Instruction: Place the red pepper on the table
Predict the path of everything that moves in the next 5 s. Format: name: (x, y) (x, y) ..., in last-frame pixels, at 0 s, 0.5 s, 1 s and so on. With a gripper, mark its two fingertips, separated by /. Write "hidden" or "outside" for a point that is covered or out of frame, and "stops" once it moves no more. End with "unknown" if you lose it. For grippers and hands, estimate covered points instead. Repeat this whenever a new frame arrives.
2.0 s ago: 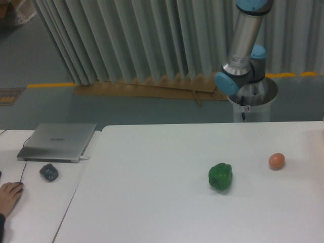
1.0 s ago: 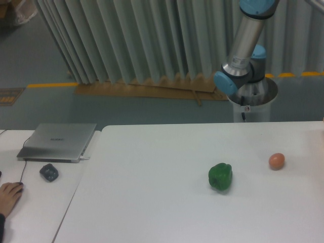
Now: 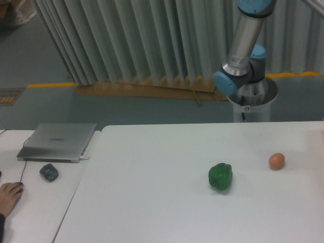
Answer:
red bell pepper: hidden hidden hidden hidden hidden hidden (285, 169) (269, 178) (261, 183) (261, 186) (263, 191)
gripper: outside outside outside outside outside outside (287, 174)/(279, 172) (269, 185)/(260, 181) (269, 189)/(256, 183) (275, 190)/(252, 179) (278, 185)/(251, 174)

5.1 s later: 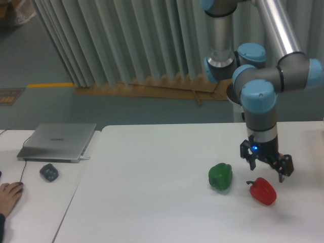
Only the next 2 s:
gripper: (279, 183)/(252, 173) (323, 167)/(298, 151) outside outside outside/(320, 146)

